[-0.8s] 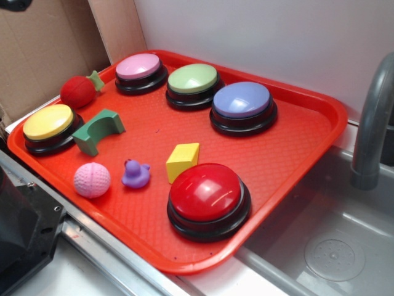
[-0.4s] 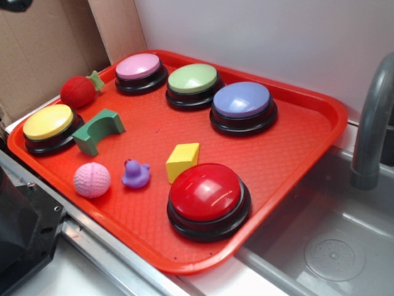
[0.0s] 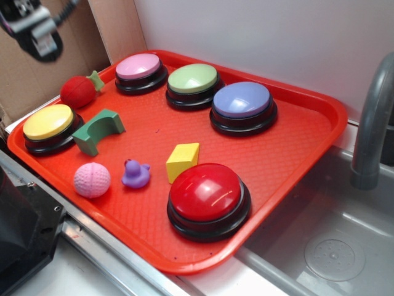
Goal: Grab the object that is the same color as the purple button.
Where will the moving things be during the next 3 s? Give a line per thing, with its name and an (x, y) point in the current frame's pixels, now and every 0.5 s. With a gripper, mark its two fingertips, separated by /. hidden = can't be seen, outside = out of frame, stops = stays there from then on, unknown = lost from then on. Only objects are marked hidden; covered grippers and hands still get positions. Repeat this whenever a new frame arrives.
purple rubber duck: (136, 175) (136, 175) (136, 175) (133, 175) (126, 170) (121, 121) (110, 30)
robot's right gripper: (29, 42)/(51, 57) (104, 107)/(113, 139) (132, 146)/(135, 182) (139, 164)/(139, 200) (138, 169)/(138, 193) (131, 130)/(138, 147) (110, 39)/(130, 45)

